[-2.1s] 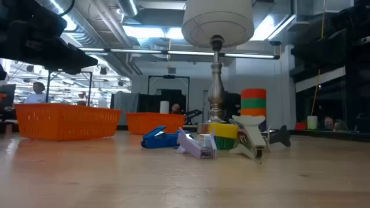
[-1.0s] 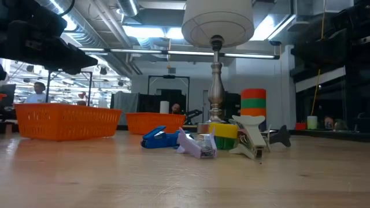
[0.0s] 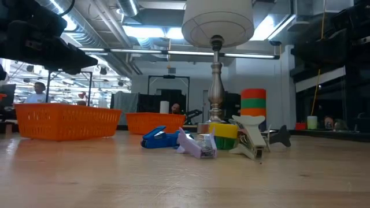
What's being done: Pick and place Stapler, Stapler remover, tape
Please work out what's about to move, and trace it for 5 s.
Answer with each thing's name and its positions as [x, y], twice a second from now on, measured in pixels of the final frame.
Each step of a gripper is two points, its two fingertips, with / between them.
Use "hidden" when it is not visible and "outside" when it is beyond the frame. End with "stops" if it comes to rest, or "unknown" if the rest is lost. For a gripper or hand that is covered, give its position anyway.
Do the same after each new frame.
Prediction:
grey staple remover: [238, 127] [238, 127] [238, 127] [238, 127] [238, 127] [238, 127] [238, 127] [237, 127] [227, 116] [193, 82] [180, 78]
robot's right gripper: [300, 45]/[294, 48] [300, 49]/[294, 51] [305, 42]/[297, 46] [277, 41]/[273, 42] [240, 71]/[238, 69] [244, 110]/[240, 105] [248, 122]/[243, 117] [244, 125]/[240, 120] [232, 113]/[231, 112] [198, 68]/[198, 68] [193, 61]/[193, 61]

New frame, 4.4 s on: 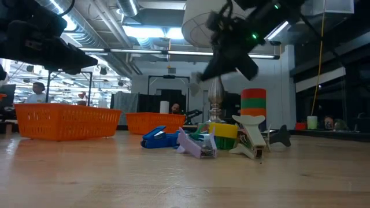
grey staple remover: [195, 83] [183, 79] [170, 74] [158, 69] [158, 74] [162, 88] [170, 105] hidden hidden hidden hidden
robot's right gripper: [202, 75]/[201, 75] [194, 63]/[194, 63] [185, 54]/[185, 54] [166, 60]/[166, 60] [165, 65]/[165, 65] [173, 82]/[173, 82] [177, 101]/[177, 101] [176, 102]/[176, 100] [172, 97]/[172, 96] [165, 92]/[165, 91] [169, 96]/[168, 91]

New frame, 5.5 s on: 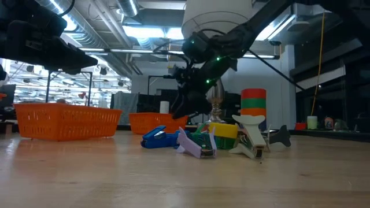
orange plastic basket: [158, 124] [163, 124] [175, 120] [180, 122] [184, 123] stops
robot's right gripper: [174, 116]/[172, 110] [177, 122]/[175, 119] [187, 128]/[187, 127] [203, 119]/[202, 118] [204, 120]/[202, 119] [203, 97]/[198, 98] [256, 74]/[248, 82] [282, 71]/[275, 76] [331, 84]/[316, 89] [326, 104]/[309, 106] [294, 104]/[280, 104]

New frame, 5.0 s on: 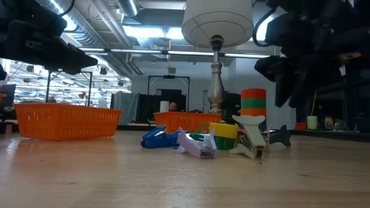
black staple remover: [279, 136] [279, 136] [279, 136] [279, 136] [278, 136] [276, 136] [254, 114] [217, 89] [198, 77] [191, 112] hidden
robot's right gripper: [294, 104]/[280, 104] [292, 117]/[280, 117] [288, 114]/[277, 115] [289, 121]/[279, 121] [284, 127]/[278, 126] [283, 127]/[282, 127] [261, 105]/[261, 105] [224, 73]/[224, 73] [205, 68]/[205, 68] [199, 105]/[199, 105] [191, 100]/[192, 99]

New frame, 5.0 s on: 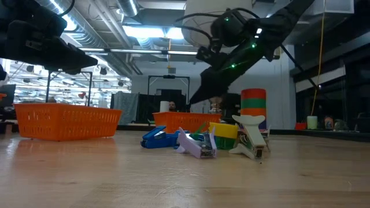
light blue stapler: hidden hidden hidden hidden hidden hidden [238, 110] [231, 89] [210, 74] [198, 66] [202, 73]
robot's right gripper: [191, 100]/[192, 99] [193, 90]/[193, 90] [222, 97]/[219, 97] [228, 117]/[224, 116] [228, 127]/[224, 126] [217, 129]/[217, 128] [231, 115]/[231, 115] [235, 74]/[235, 74] [211, 62]/[211, 62] [200, 55]/[200, 55] [204, 62]/[204, 62]

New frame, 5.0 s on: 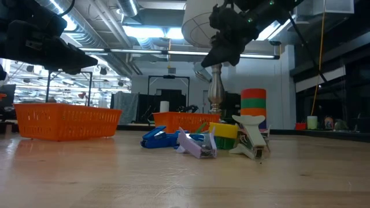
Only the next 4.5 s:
light blue stapler: [202, 73] [205, 96] [194, 106] hidden hidden hidden hidden hidden hidden hidden
robot's right gripper: [204, 62]/[204, 62] [202, 86]/[202, 86] [192, 96]/[192, 96] [194, 97]/[195, 97] [191, 96]/[194, 97] [190, 94]/[192, 96] [190, 94]/[192, 96] [189, 92]/[189, 92] [192, 90]/[192, 90] [213, 94]/[212, 95]

